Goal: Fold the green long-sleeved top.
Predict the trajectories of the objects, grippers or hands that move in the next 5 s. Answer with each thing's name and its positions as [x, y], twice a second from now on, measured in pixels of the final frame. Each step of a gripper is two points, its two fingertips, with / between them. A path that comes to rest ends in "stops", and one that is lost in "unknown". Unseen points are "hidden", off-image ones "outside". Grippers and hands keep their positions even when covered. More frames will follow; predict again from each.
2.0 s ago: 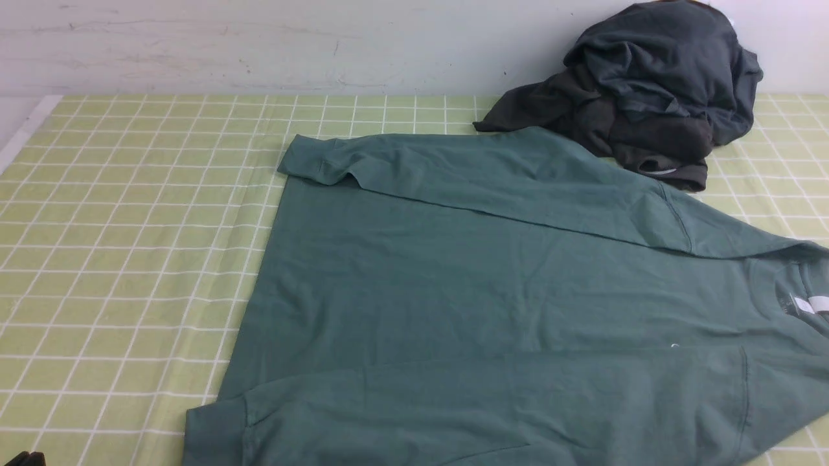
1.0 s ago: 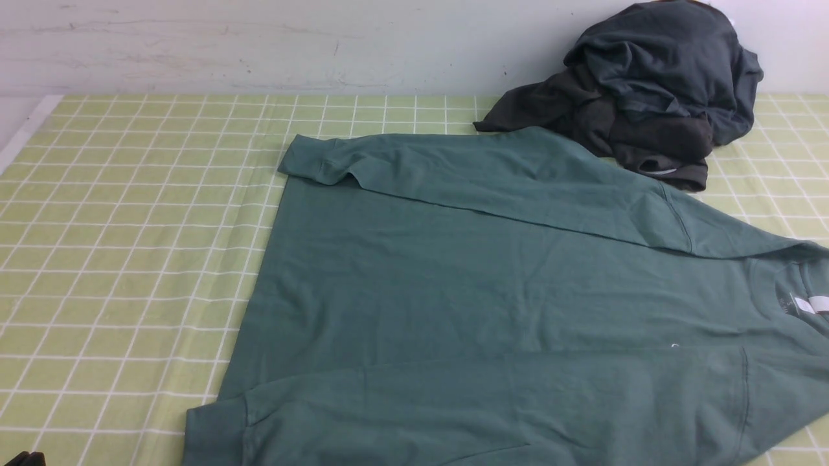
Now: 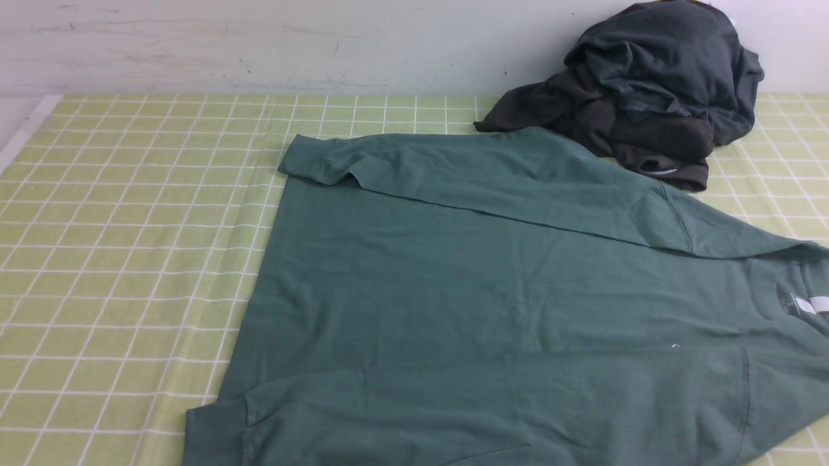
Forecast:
robot's left gripper: outside outside [11, 303]/[11, 303] [182, 434]/[190, 435] [195, 418]/[221, 419] [215, 310]/[217, 310] [265, 208]/[267, 208] [267, 156]/[295, 156] [294, 161]/[297, 161] [277, 126]/[279, 126] [224, 262]/[226, 262]
robot's right gripper: outside outside outside [734, 365]/[734, 365] [717, 350]/[718, 350] [716, 348]/[716, 348] [716, 348]/[716, 348] [720, 339]/[720, 339] [722, 336]/[722, 336] [718, 331]/[719, 331] [714, 327]/[715, 327]

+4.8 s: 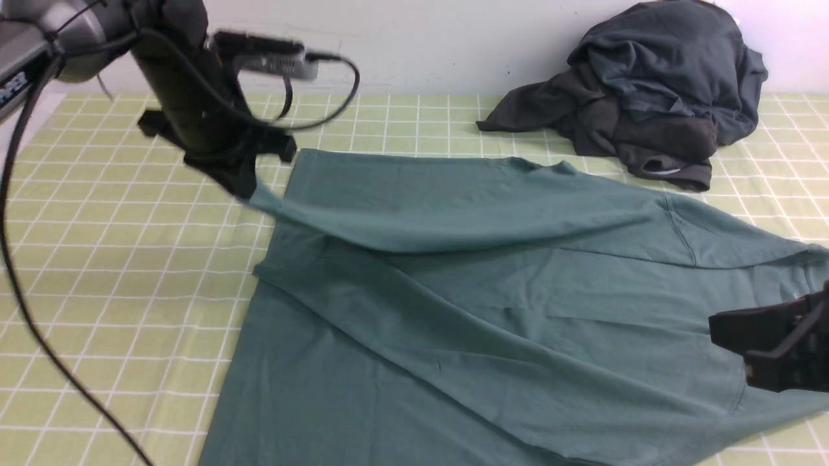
green long-sleeved top: [513, 320] [511, 322] [510, 324] [510, 324] [510, 324] [510, 321] [510, 321] [511, 291] [509, 260] [507, 236] [516, 227]
robot's left gripper: [243, 191]/[245, 192] [206, 287]/[224, 292] [220, 436]/outside outside [226, 463]/[226, 463] [217, 458]/[217, 458] [220, 460]/[220, 460] [233, 463]/[233, 463] [219, 252]/[219, 252] [280, 138]/[280, 138] [289, 141]/[294, 143]
robot's right gripper: [716, 329]/[717, 329] [702, 343]/[702, 343] [693, 348]/[693, 348] [671, 360]/[671, 360] [637, 395]/[637, 395] [760, 379]/[761, 367] [758, 432]/[750, 401] [746, 434]/[745, 427] [769, 311]/[769, 310] [735, 186]/[736, 185] [676, 188]/[680, 185]

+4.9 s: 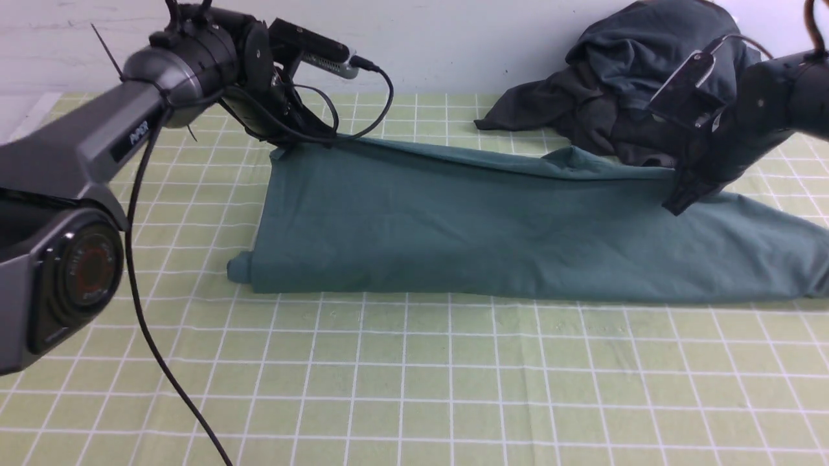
green long-sleeved top: [516, 227] [517, 228] [518, 229] [521, 229] [547, 224] [548, 223] [523, 228] [498, 234] [488, 236] stops
robot's left gripper: [291, 137]/[291, 137] [248, 129]/[283, 134] [188, 23]/[188, 23] [112, 75]/[112, 75] outside [56, 388]/[56, 388] [64, 381]/[64, 381] [60, 361]/[60, 361] stops
robot's right gripper: [685, 188]/[686, 186] [710, 166]/[732, 155] [816, 250]/outside [802, 277]/[819, 281] outside [533, 47]/[537, 46] [378, 149]/[406, 137] [341, 253]/[349, 249] outside outside outside

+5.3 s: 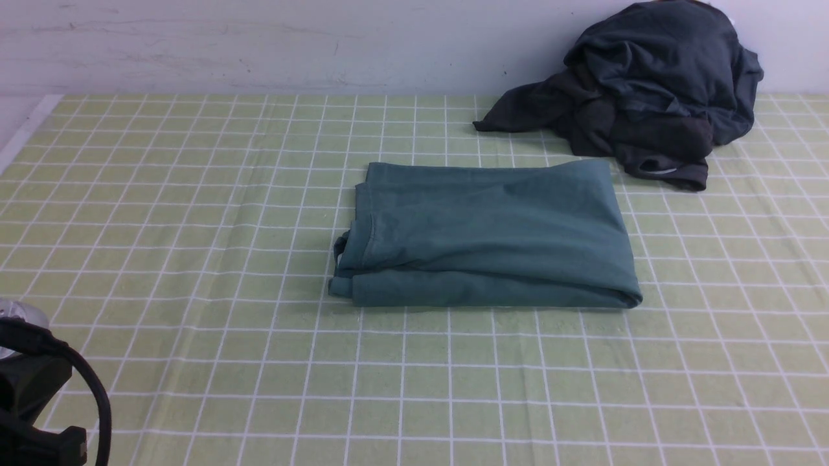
robot's left gripper: [60, 361]/[60, 361] [60, 361]/[60, 361] [64, 363]/[64, 363] [71, 369]/[71, 369] [71, 369]/[71, 369] [71, 369]/[71, 369] [59, 451]/[60, 451] [40, 463]/[40, 463] stops

